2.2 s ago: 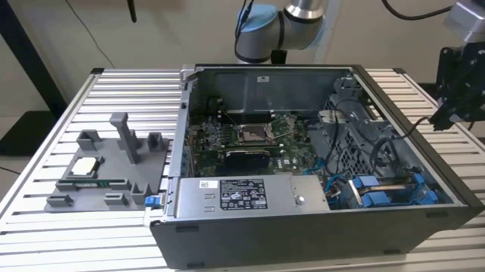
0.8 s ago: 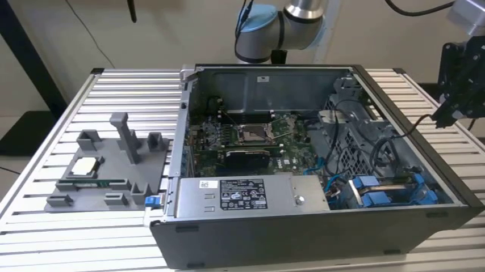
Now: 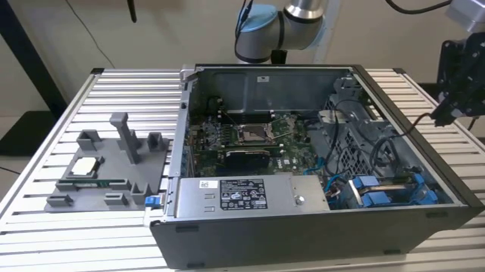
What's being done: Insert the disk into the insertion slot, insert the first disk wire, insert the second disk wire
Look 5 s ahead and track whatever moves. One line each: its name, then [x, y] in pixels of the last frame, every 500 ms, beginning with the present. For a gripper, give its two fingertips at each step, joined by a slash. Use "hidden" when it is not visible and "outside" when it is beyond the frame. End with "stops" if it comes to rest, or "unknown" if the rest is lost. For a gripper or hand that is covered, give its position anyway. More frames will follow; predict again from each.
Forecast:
black disk cable: [402, 135] [393, 135] [383, 135] [373, 135] [364, 134] [363, 135] [362, 137] [362, 140] [361, 141] stops
gripper: [438, 118]/[441, 122] [431, 118]/[434, 122] [417, 119]/[419, 123] [401, 122]/[404, 125] [386, 125]/[388, 128] [385, 126]/[387, 129] [382, 130]/[384, 134] [380, 135]/[382, 138] [379, 136]/[381, 139] [378, 137]/[380, 140] [377, 141]/[379, 144]

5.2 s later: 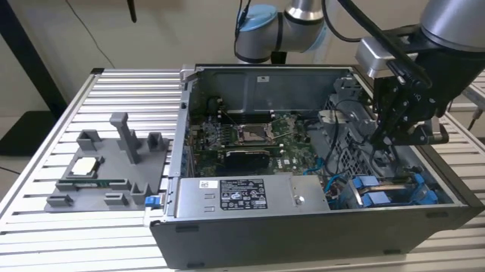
black disk cable: [360, 144] [361, 146] [362, 148] [363, 150] [365, 151] [369, 153] [371, 153] stops
gripper: [377, 143]/[379, 146] [378, 148]/[380, 151] [379, 153]/[380, 156] [379, 157]/[381, 161] [381, 161]/[383, 165] [385, 165]/[387, 168] [388, 166]/[390, 169] [389, 168]/[391, 172] stops

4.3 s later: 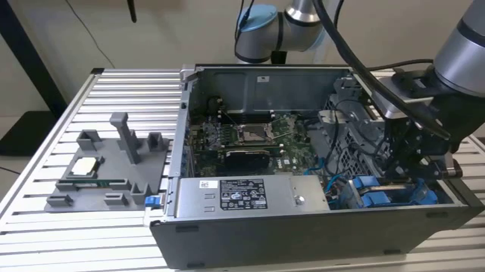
gripper: [389, 170]/[391, 174] [388, 171]/[390, 174] [389, 171]/[391, 175] [388, 173]/[390, 176] [387, 173]/[389, 177] [390, 164]/[394, 172] [394, 158]/[399, 166] [394, 158]/[399, 166] [394, 158]/[399, 166] [394, 159]/[398, 166] [397, 164]/[399, 167]

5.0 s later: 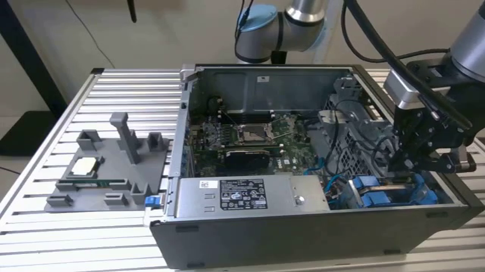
gripper: [397, 164]/[399, 167] [398, 164]/[400, 167] [398, 165]/[400, 168] [395, 167]/[397, 170] [397, 169]/[399, 172] [398, 172]/[399, 175] [396, 174]/[398, 177] [395, 171]/[397, 174] [392, 164]/[393, 167] [391, 159]/[391, 160] [392, 151]/[395, 155]

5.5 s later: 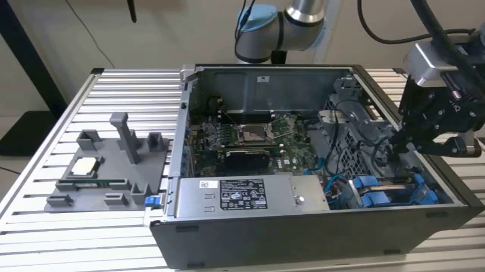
black disk cable: [375, 144] [376, 143] [376, 142] [376, 142] [375, 143] [376, 144] [379, 146] [382, 148] [385, 150] stops
gripper: [396, 143]/[399, 149] [399, 131]/[406, 144] [400, 135]/[406, 148] [390, 137]/[397, 151] [390, 136]/[396, 149] [390, 134]/[396, 147] [398, 134]/[405, 147] [412, 136]/[418, 149] [417, 142]/[424, 155] [420, 148]/[428, 161] [418, 151]/[426, 164]

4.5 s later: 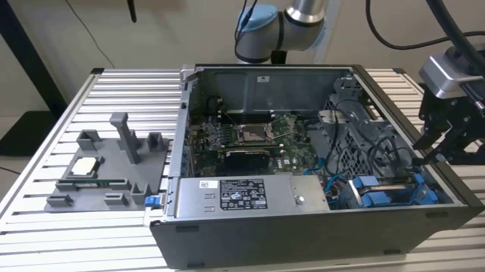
black disk cable: [388, 152] [388, 152] [388, 152] [388, 152] [388, 153] [388, 152] [386, 150] [382, 148] [378, 146] stops
gripper: [420, 148]/[428, 161] [418, 151]/[426, 164] [415, 153]/[423, 166] [414, 155]/[421, 168] [415, 157]/[419, 165] [416, 158]/[419, 164] [416, 159]/[418, 163] [411, 153]/[413, 157] [402, 148]/[403, 152] [390, 149]/[391, 152] [387, 153]/[389, 157]

